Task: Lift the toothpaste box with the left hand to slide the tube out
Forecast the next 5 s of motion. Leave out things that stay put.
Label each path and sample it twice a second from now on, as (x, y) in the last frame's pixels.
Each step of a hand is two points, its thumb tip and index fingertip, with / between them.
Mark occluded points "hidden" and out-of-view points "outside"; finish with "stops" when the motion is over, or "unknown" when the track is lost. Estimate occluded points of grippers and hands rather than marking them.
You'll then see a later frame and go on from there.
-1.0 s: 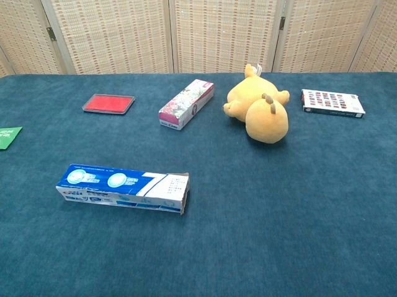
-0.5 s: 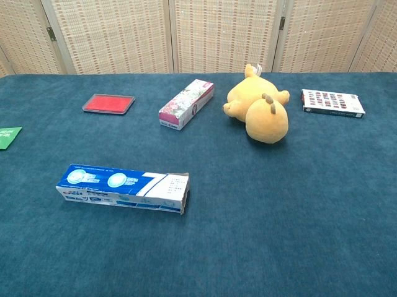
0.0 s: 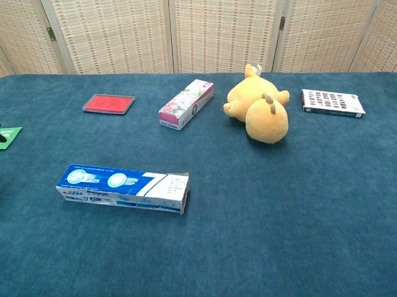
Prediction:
blue and white toothpaste box: (123, 188) (123, 188) (123, 188) (123, 188) (123, 188) (123, 188) (117, 183) (126, 161) (131, 122) (103, 90) (79, 76)
left robot hand: outside (23, 204)/(52, 150) (47, 207)/(71, 158) (61, 198)/(78, 158) (69, 195)/(82, 163) (73, 194)/(82, 166) (66, 184)/(76, 157) (75, 152)/(87, 124) (86, 105)/(99, 76) (64, 69)/(78, 40) (45, 54)/(63, 27)

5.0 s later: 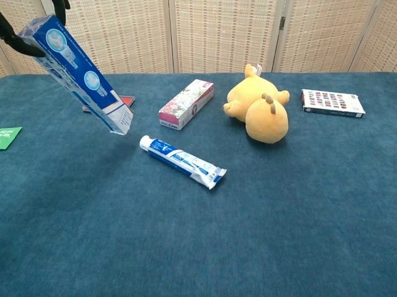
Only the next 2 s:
blue and white toothpaste box: (79, 76) (56, 84) (57, 114) (79, 150) (81, 157)
left robot hand: (45, 54)/(63, 27) (16, 64)/(31, 34) (11, 101)/(24, 80) (19, 150)/(35, 112) (4, 160)/(30, 101)

